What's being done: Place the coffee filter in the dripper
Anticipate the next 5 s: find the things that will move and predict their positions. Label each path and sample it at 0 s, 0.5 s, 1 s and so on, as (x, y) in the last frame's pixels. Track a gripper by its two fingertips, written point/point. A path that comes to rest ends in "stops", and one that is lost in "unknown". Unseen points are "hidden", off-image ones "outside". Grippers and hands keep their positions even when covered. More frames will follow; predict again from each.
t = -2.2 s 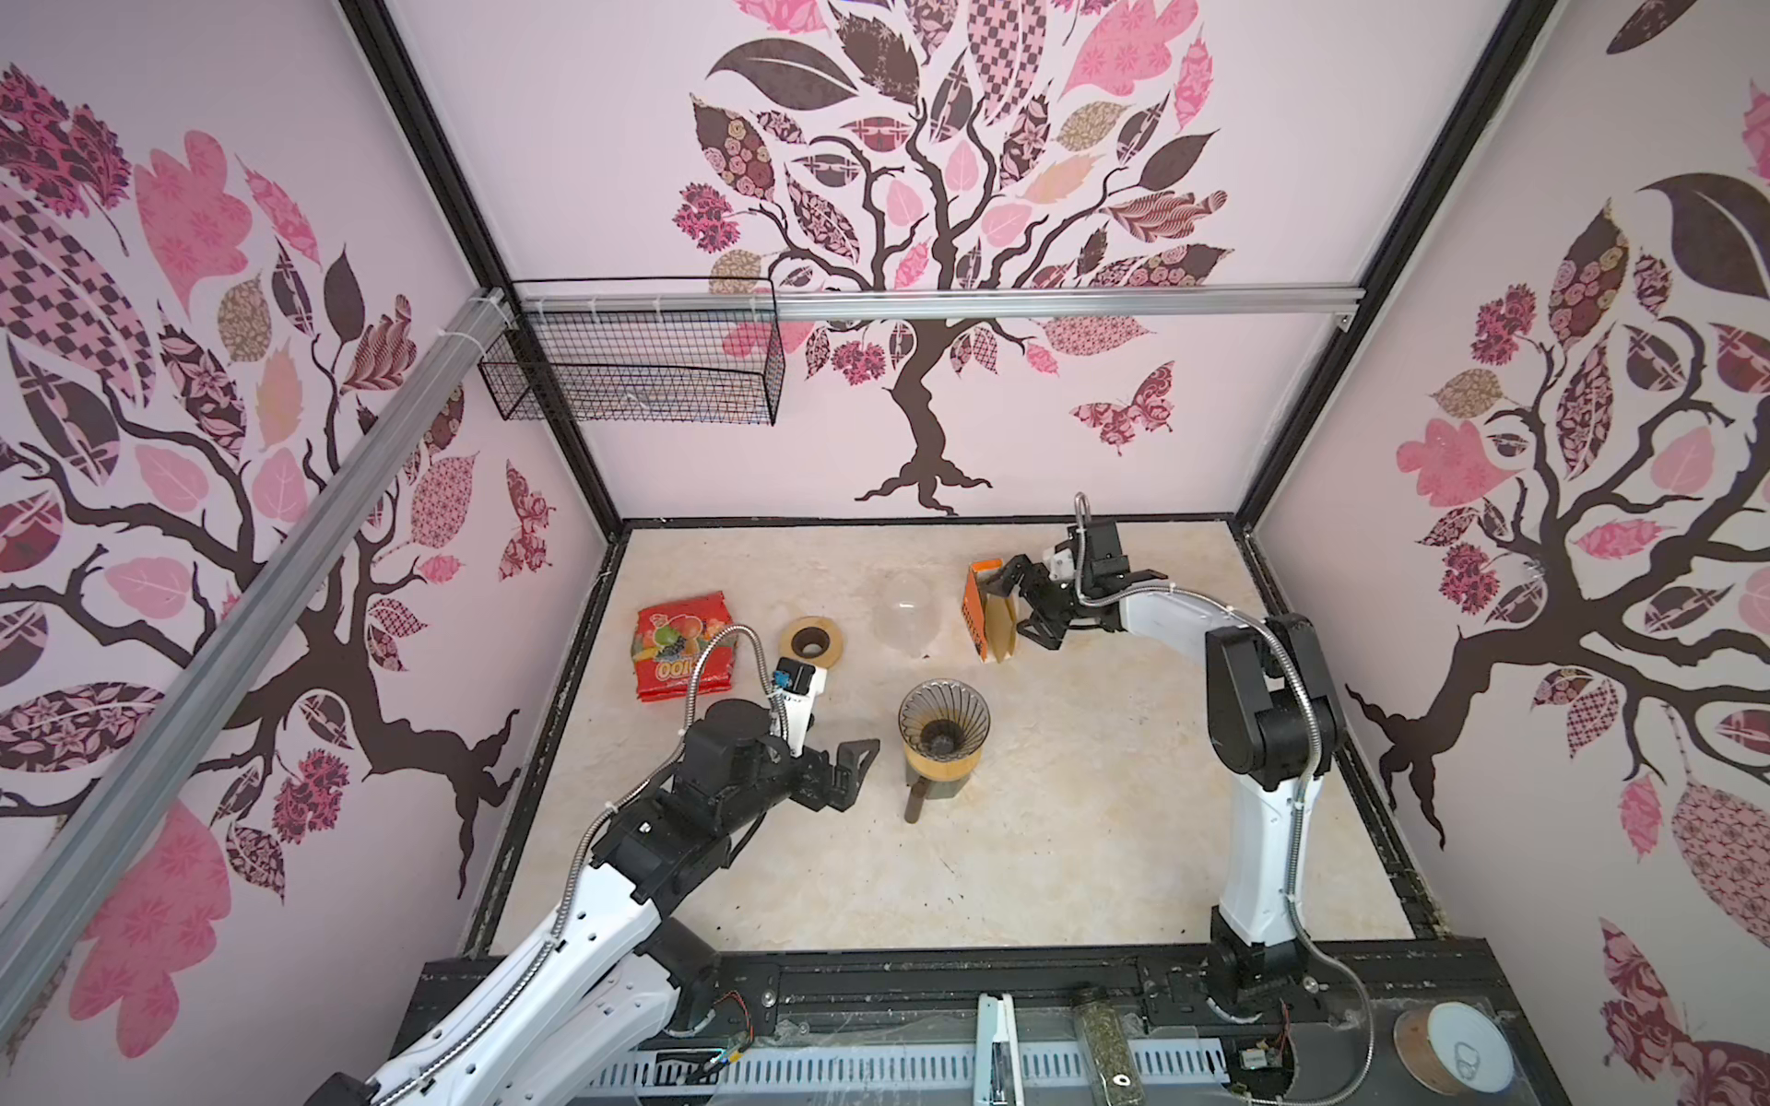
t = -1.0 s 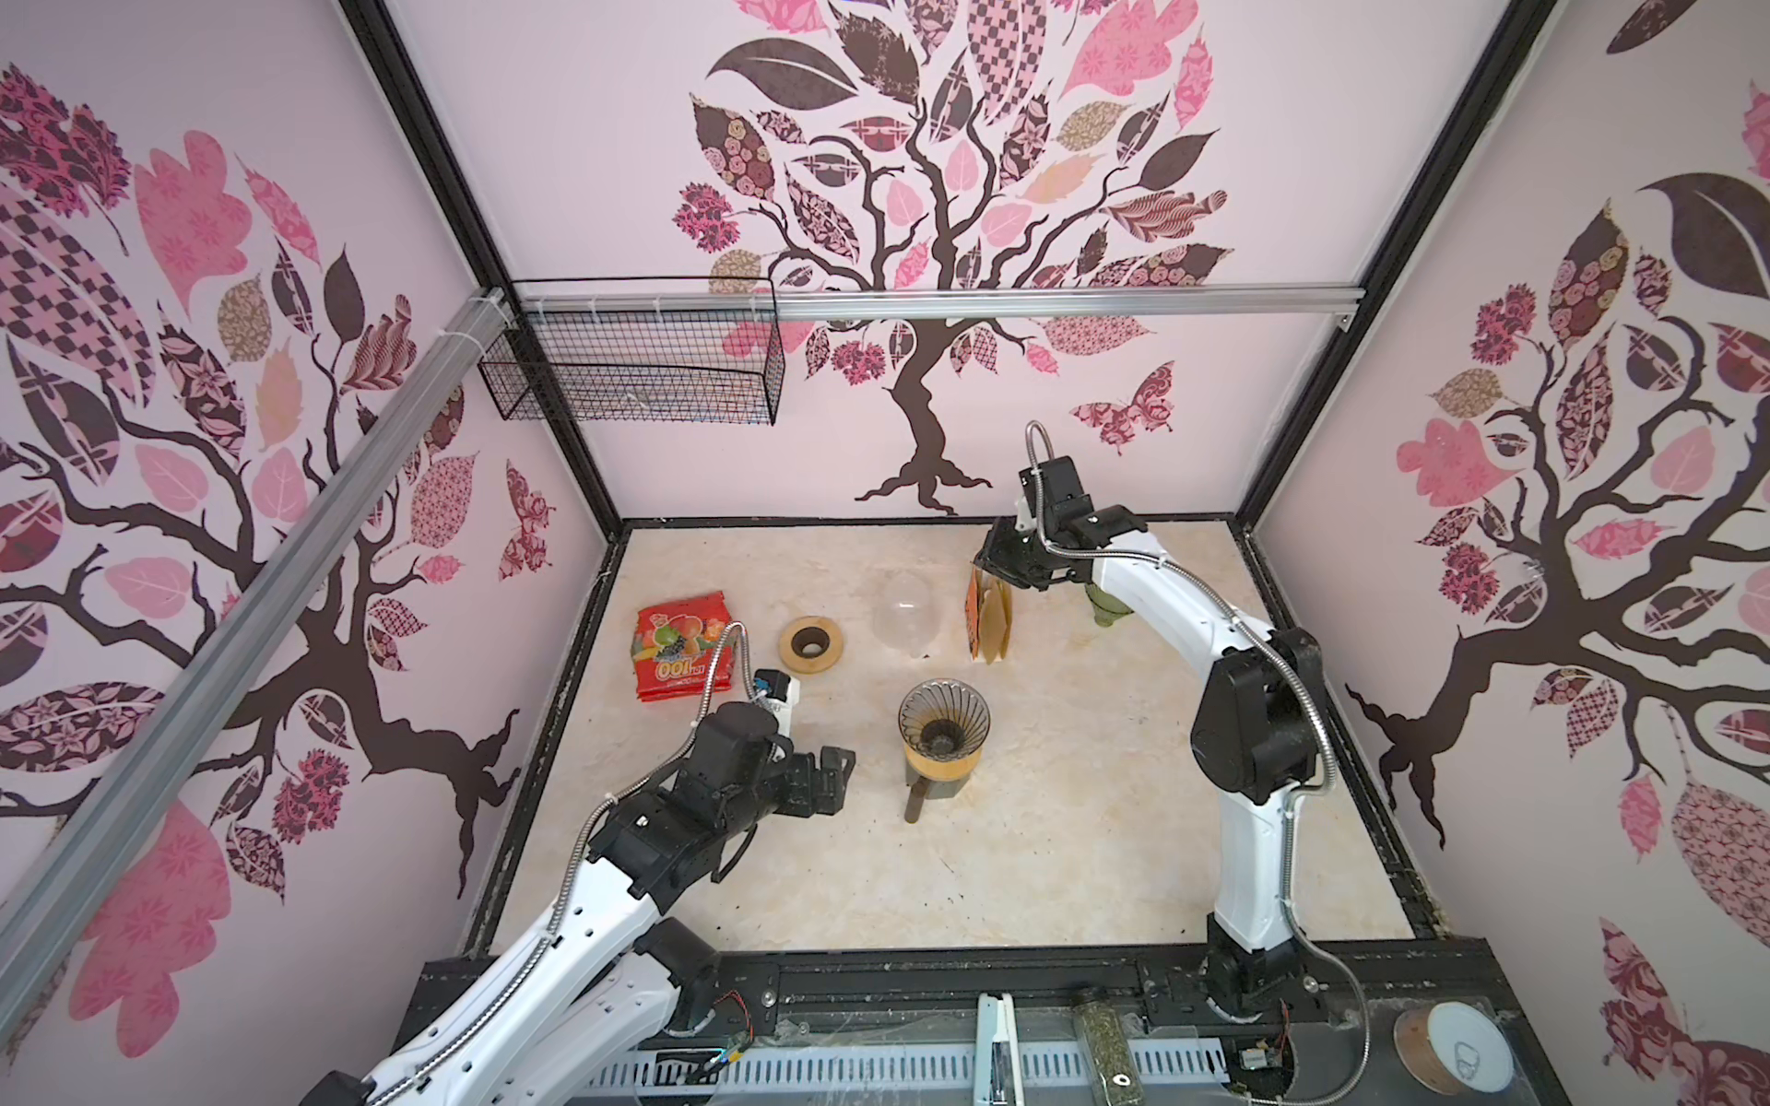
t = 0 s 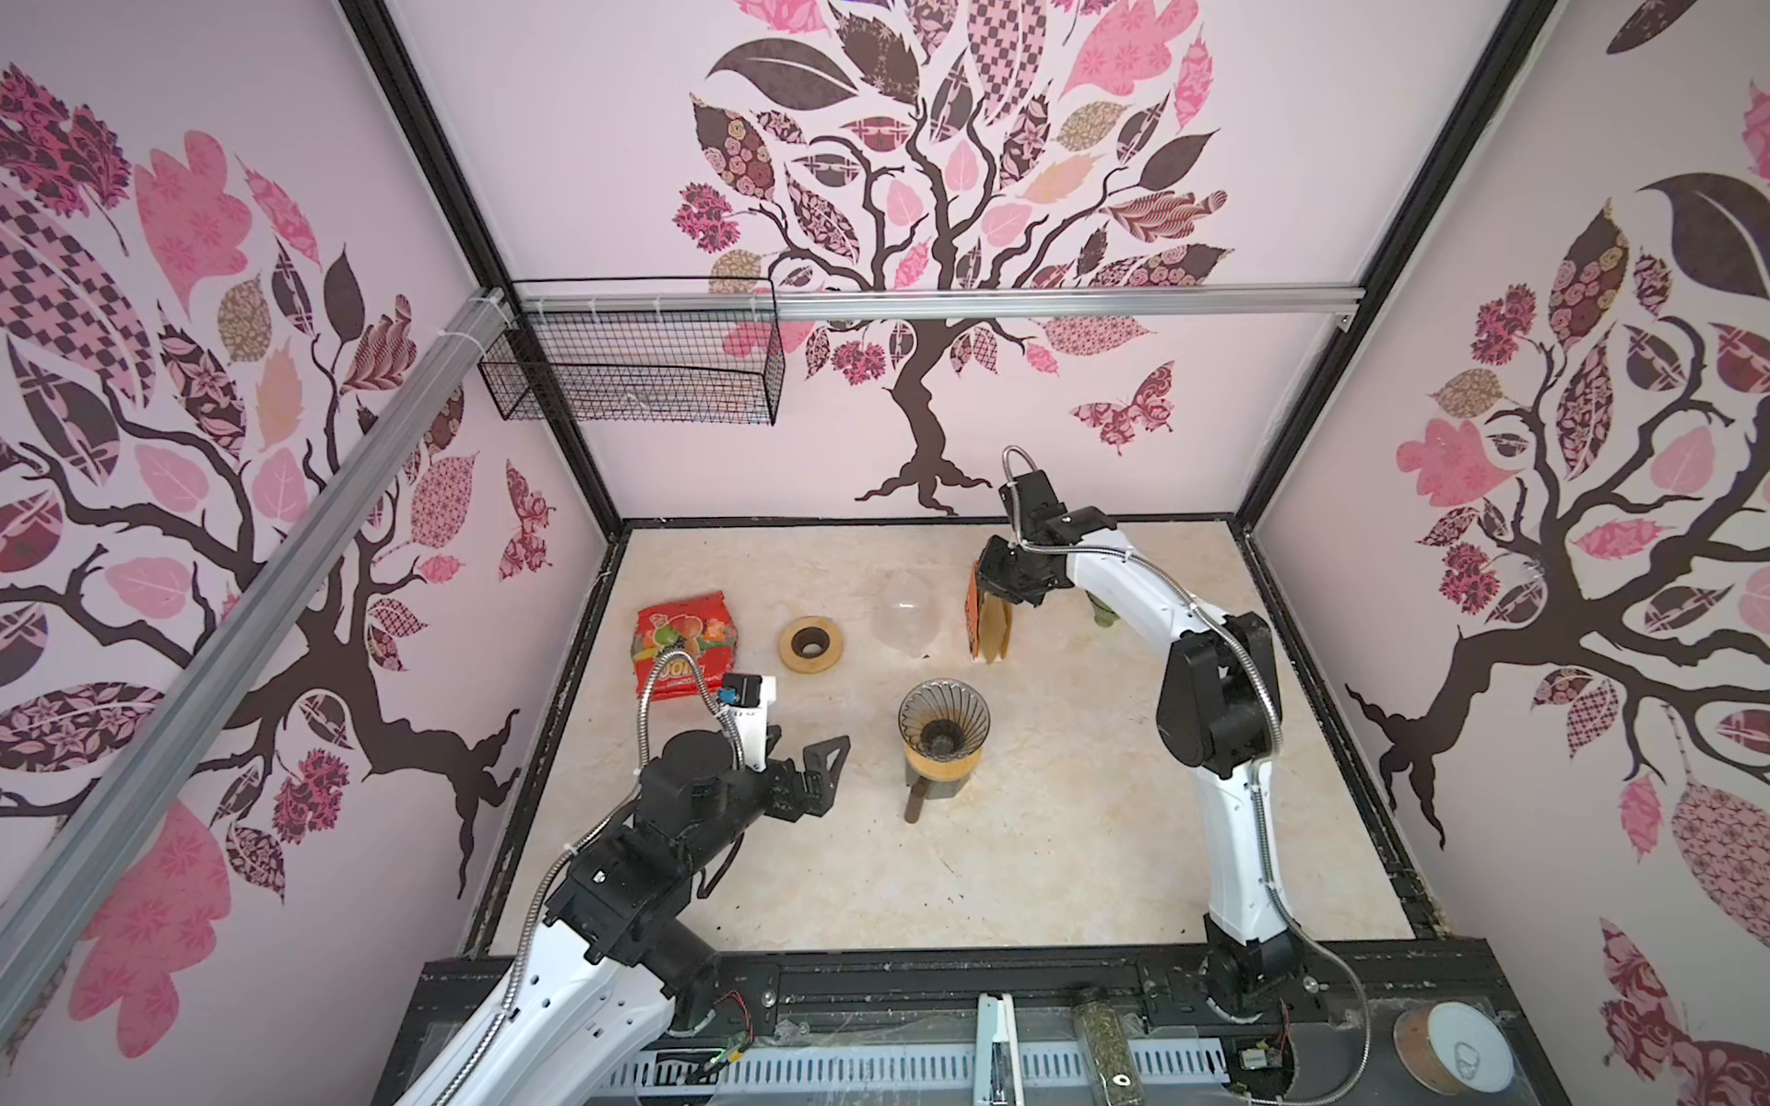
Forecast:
brown paper coffee filter: (998, 622) (998, 622) (998, 622) (998, 622) (998, 610) (999, 601) (1001, 574) (1001, 563) (983, 612) (974, 682) (973, 715)
robot's right gripper: (980, 584)/(990, 590) (984, 589)/(991, 593) (988, 591)/(989, 592) (988, 591)/(989, 592) (992, 580)/(993, 580) (994, 573)/(995, 573) (1006, 541)/(1007, 542) (1013, 527)/(1015, 528) (979, 582)/(981, 582) (983, 668)/(985, 668) (960, 695)/(962, 695)

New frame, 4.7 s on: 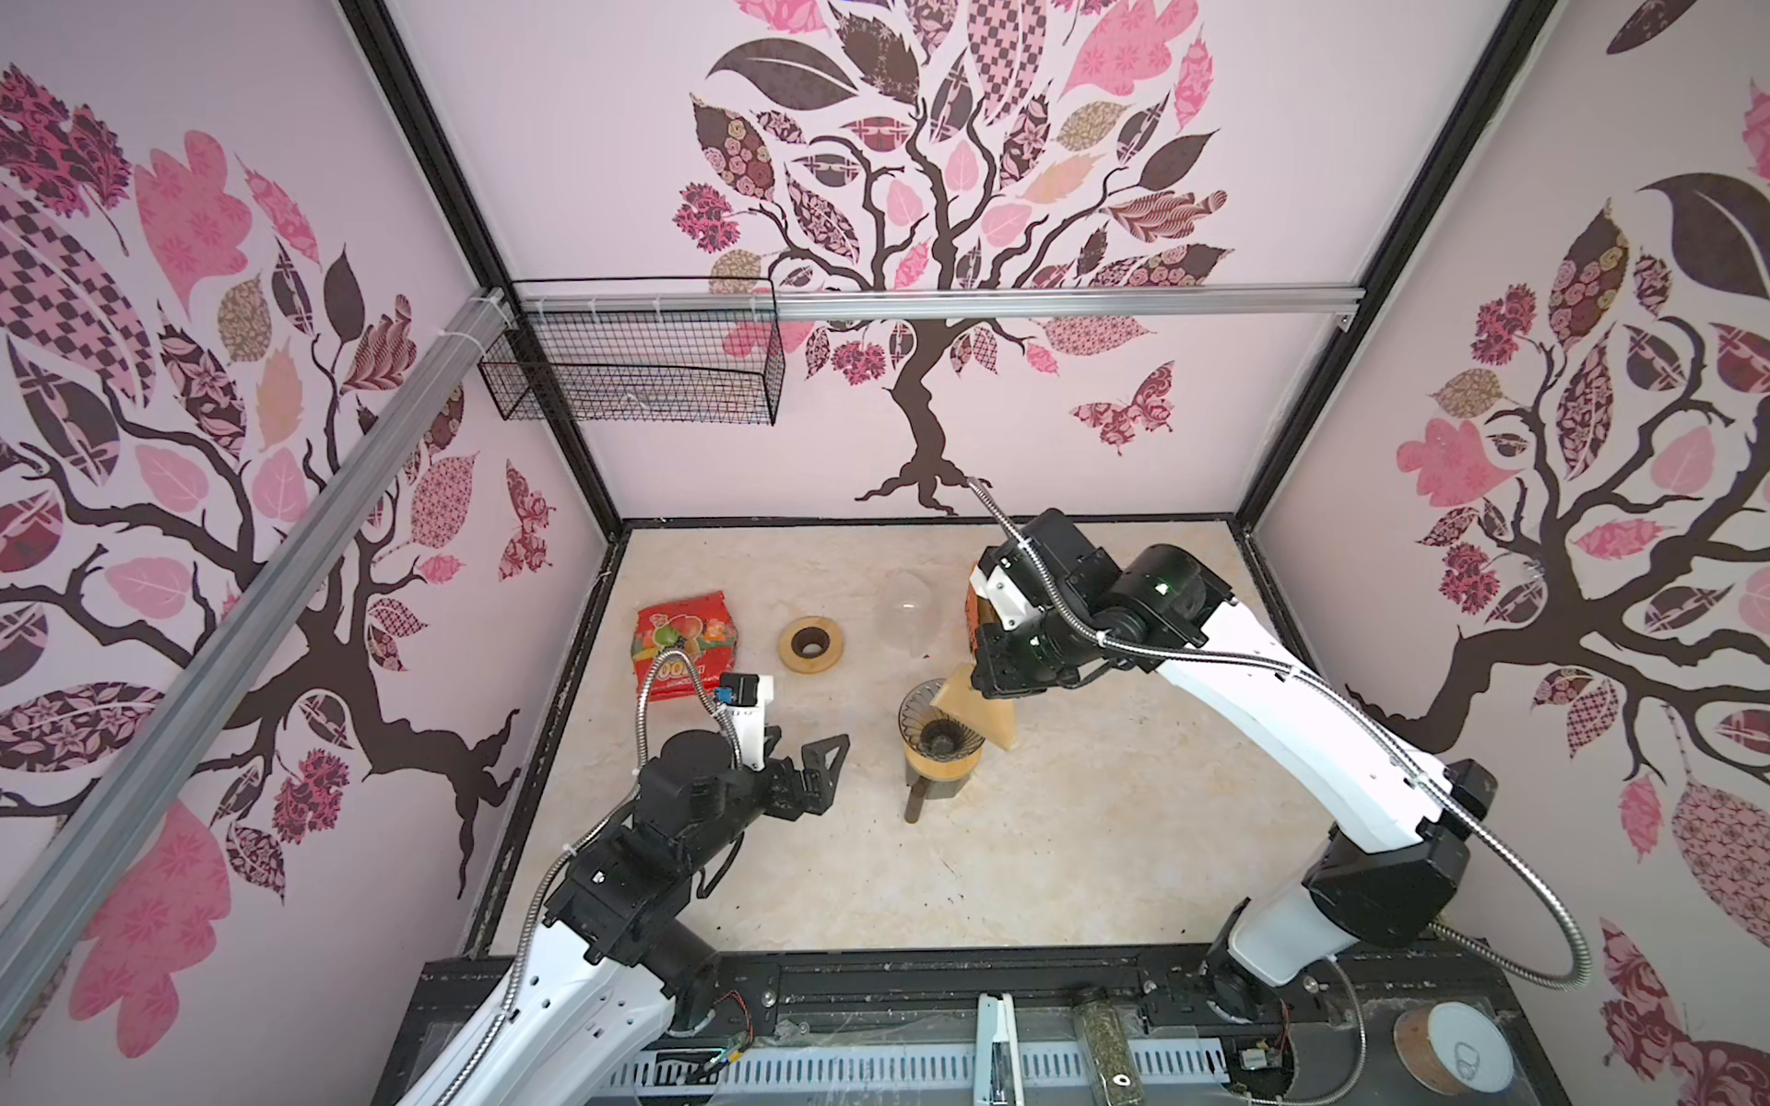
brown paper coffee filter: (976, 705) (971, 722) (957, 727) (951, 727) (948, 720) stops
robot's left gripper: (785, 732)/(850, 743) (787, 733)/(851, 746) (796, 739)/(858, 759) (803, 723)/(864, 752) (803, 723)/(864, 751) (779, 714)/(849, 728) (809, 703)/(880, 709) (835, 702)/(905, 705) (843, 698)/(913, 698) stops
robot's right gripper: (974, 683)/(975, 683) (951, 702)/(953, 701) (934, 710)/(935, 710) (925, 713)/(927, 713) (892, 702)/(915, 695) (921, 654)/(977, 649) (947, 686)/(1014, 672) (943, 715)/(1010, 695) (945, 720)/(1011, 700) (942, 724)/(1008, 704) (953, 693)/(1020, 679)

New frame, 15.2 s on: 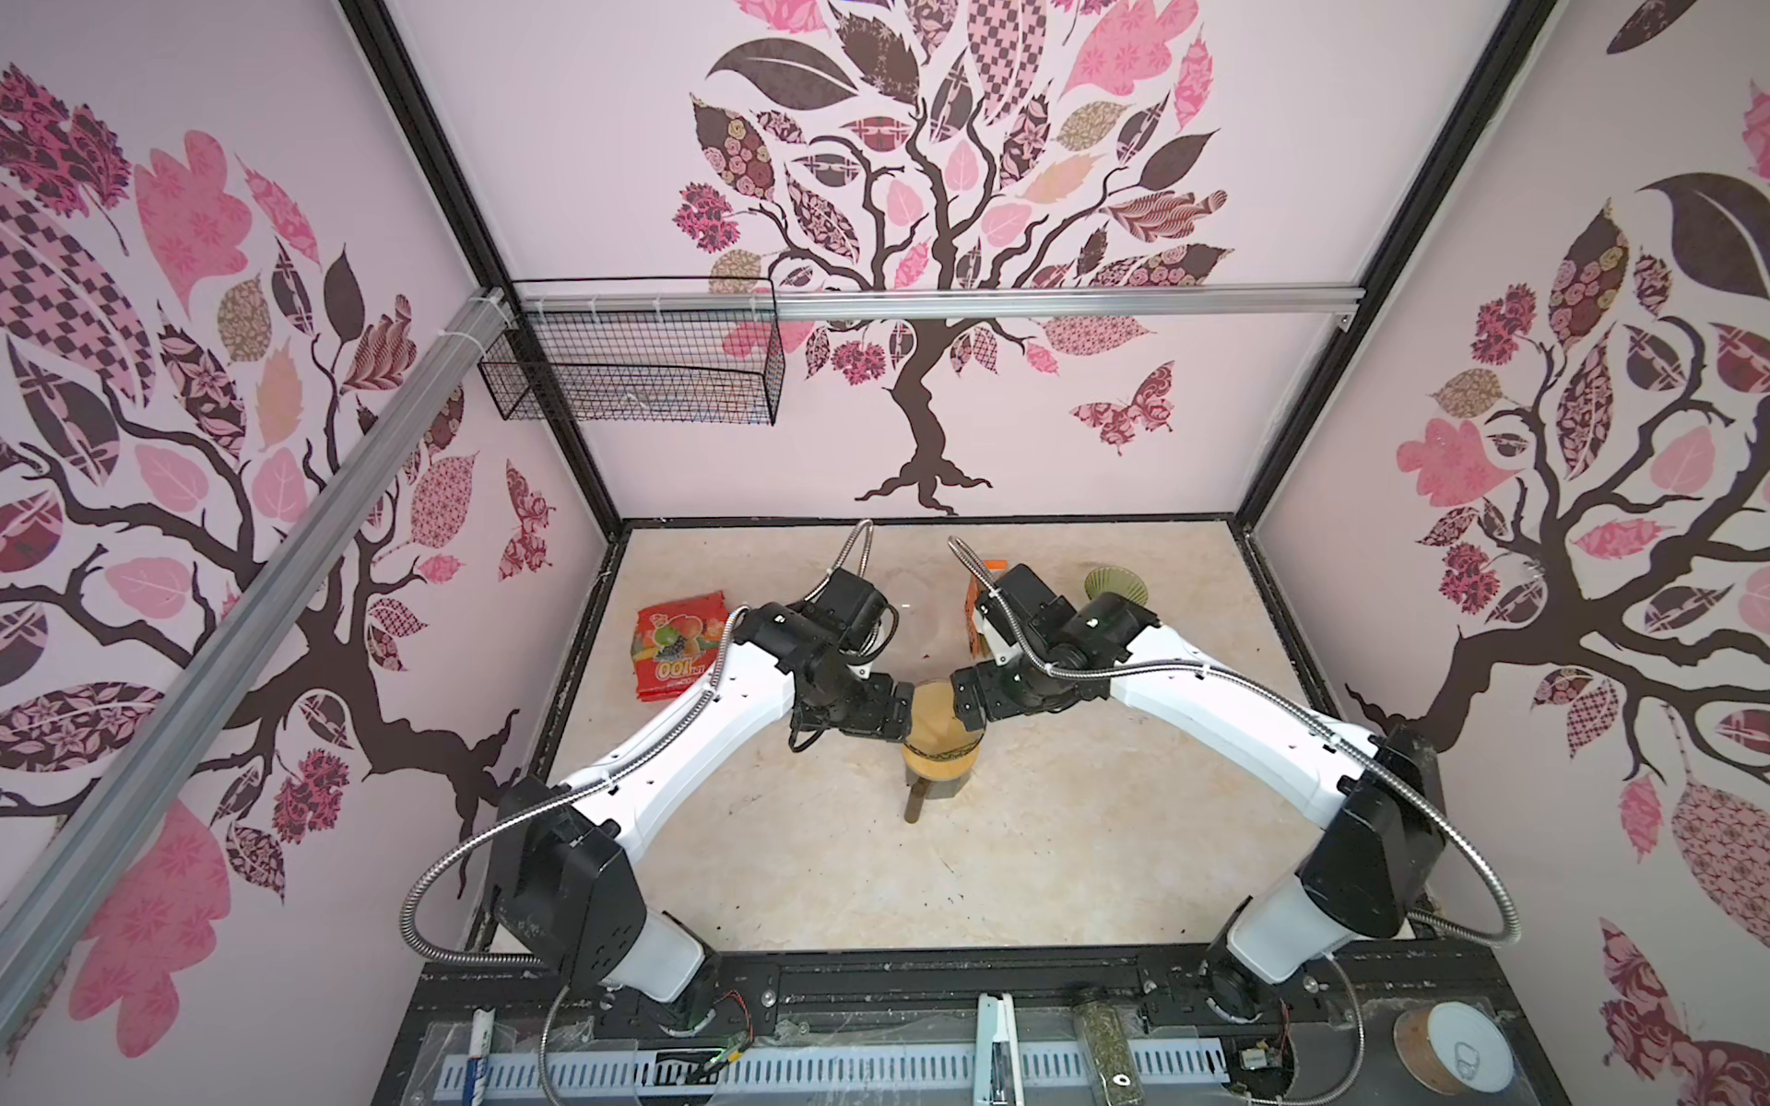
robot's left gripper: (838, 722)/(907, 730) (836, 727)/(905, 735) (836, 724)/(905, 732) (835, 718)/(905, 725) (839, 713)/(909, 718) (838, 704)/(908, 706) (831, 697)/(898, 689) (842, 656)/(900, 624) (795, 664)/(828, 611) (790, 687)/(805, 638) (800, 678)/(806, 642)
robot's right gripper: (956, 712)/(1023, 696) (956, 708)/(1024, 692) (956, 709)/(1023, 693) (955, 709)/(1022, 694) (950, 711)/(1017, 696) (947, 700)/(1014, 686) (952, 661)/(1021, 653) (990, 634)/(1061, 631) (1034, 659)/(1097, 659) (1047, 660)/(1111, 661) (1051, 661)/(1117, 664)

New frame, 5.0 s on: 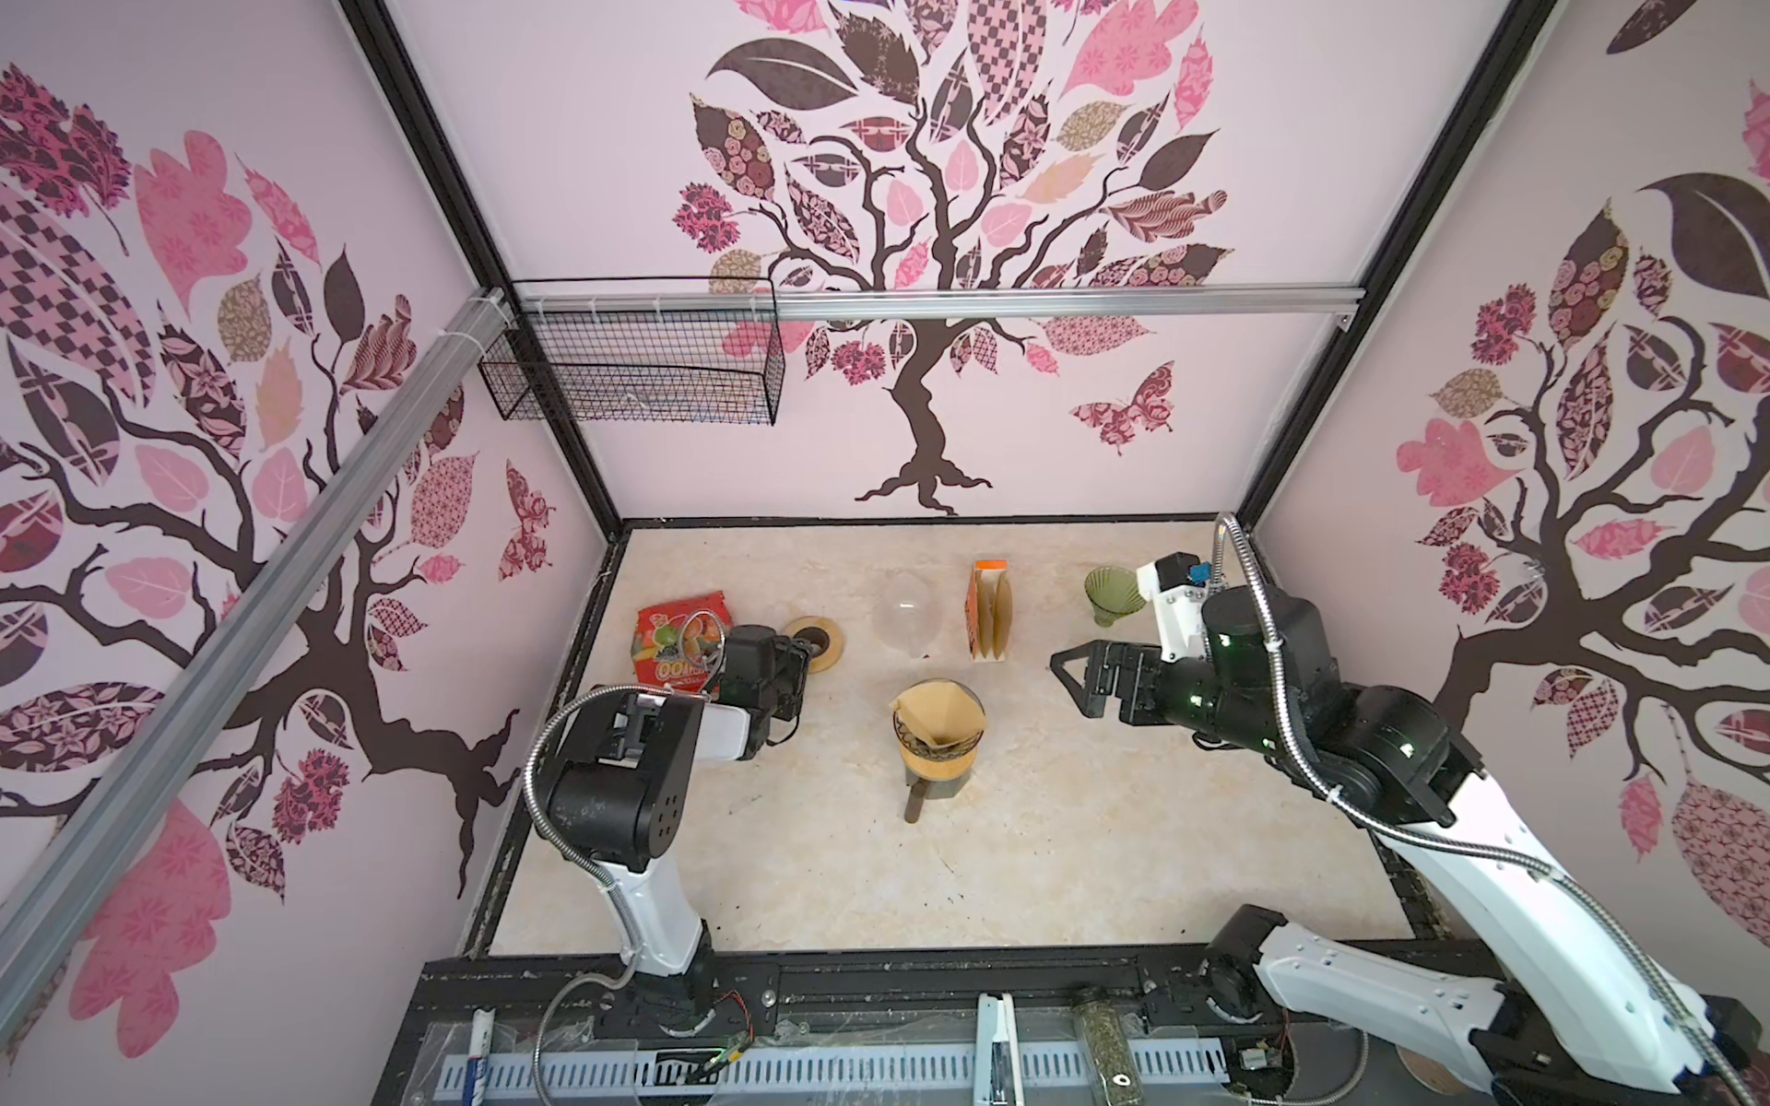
wooden ring with dark centre: (810, 644) (810, 644) (810, 642) (810, 641) (809, 639) (810, 611) (824, 564) (879, 566) (898, 583) stops
robot's left gripper: (800, 678)/(806, 642) (799, 664)/(801, 639) (798, 661)/(799, 643) (799, 659)/(799, 642) (796, 648)/(796, 638) (793, 636)/(793, 629) (804, 566)/(803, 560) (870, 559)/(870, 553) (881, 585)/(882, 580) stops
robot's right gripper: (1051, 661)/(1117, 664) (1047, 662)/(1114, 665) (1046, 667)/(1113, 669) (1046, 667)/(1113, 669) (1043, 667)/(1109, 669) (1038, 668)/(1105, 670) (1045, 676)/(1114, 678) (1065, 687)/(1133, 688) stops

